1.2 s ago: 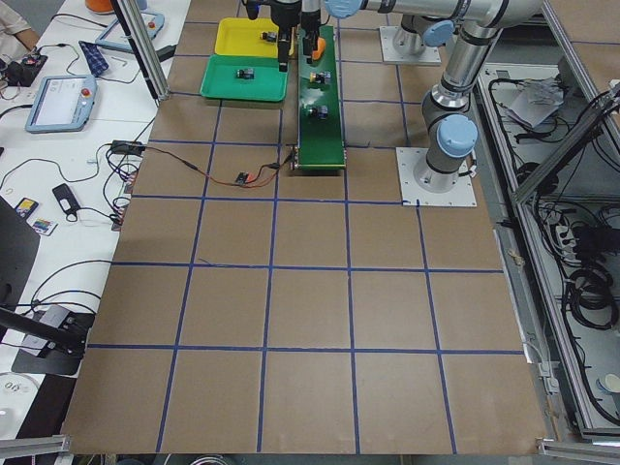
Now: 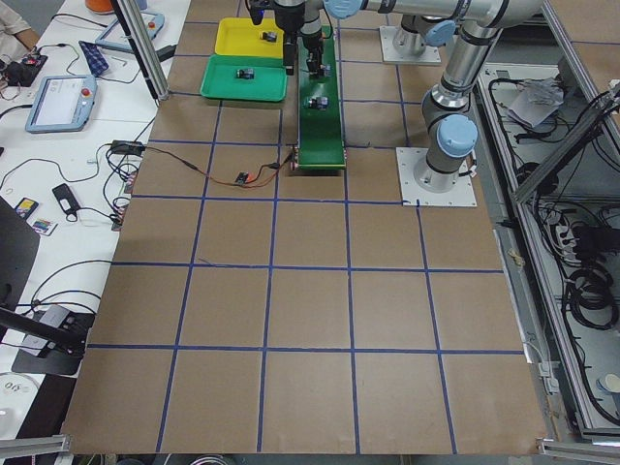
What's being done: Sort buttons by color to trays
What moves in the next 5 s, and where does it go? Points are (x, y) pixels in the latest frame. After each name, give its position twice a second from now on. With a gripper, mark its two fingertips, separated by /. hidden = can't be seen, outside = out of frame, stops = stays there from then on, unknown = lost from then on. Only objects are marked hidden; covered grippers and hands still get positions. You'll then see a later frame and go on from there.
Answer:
yellow-capped push button: (320, 71) (310, 56) (297, 46) (276, 46) (264, 46) stops
green-capped push button: (317, 103) (316, 99) (316, 96) (316, 92) (316, 89) (316, 86) (316, 83) (315, 79) (315, 76) (315, 73) (315, 70)
orange cylinder: hidden hidden (317, 36) (317, 33) (317, 31) (316, 28) (316, 25) (316, 22) (316, 19) (321, 18) (324, 16)
robot's right gripper: (317, 78)/(321, 68) (313, 67)/(316, 61) (287, 38)/(290, 33) (261, 34)/(264, 30) (260, 43)/(265, 33) (273, 21)/(280, 7) (303, 6)/outside (311, 14)/(317, 2) (309, 30)/(312, 18) (308, 53)/(311, 40) (312, 66)/(316, 53)

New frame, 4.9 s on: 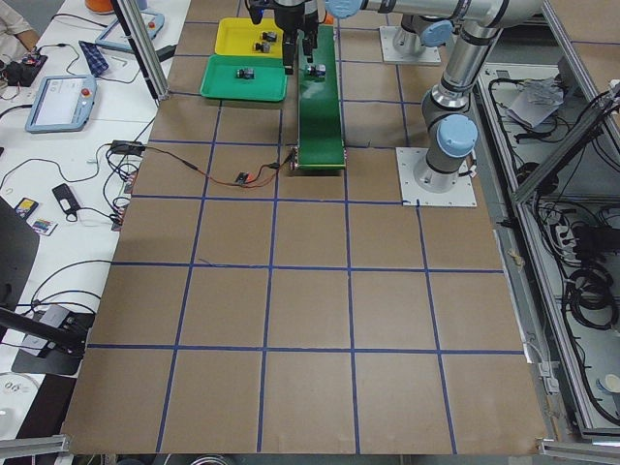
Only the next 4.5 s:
green-capped push button: (315, 71) (314, 68) (312, 64) (286, 47) (269, 43) (263, 54) (257, 66) stops
robot's right gripper: (311, 64)/(316, 51) (315, 73)/(319, 59) (316, 70)/(318, 63) (302, 56)/(304, 49) (269, 54)/(272, 48) (256, 66)/(261, 55) (267, 49)/(272, 36) (308, 3)/outside outside outside

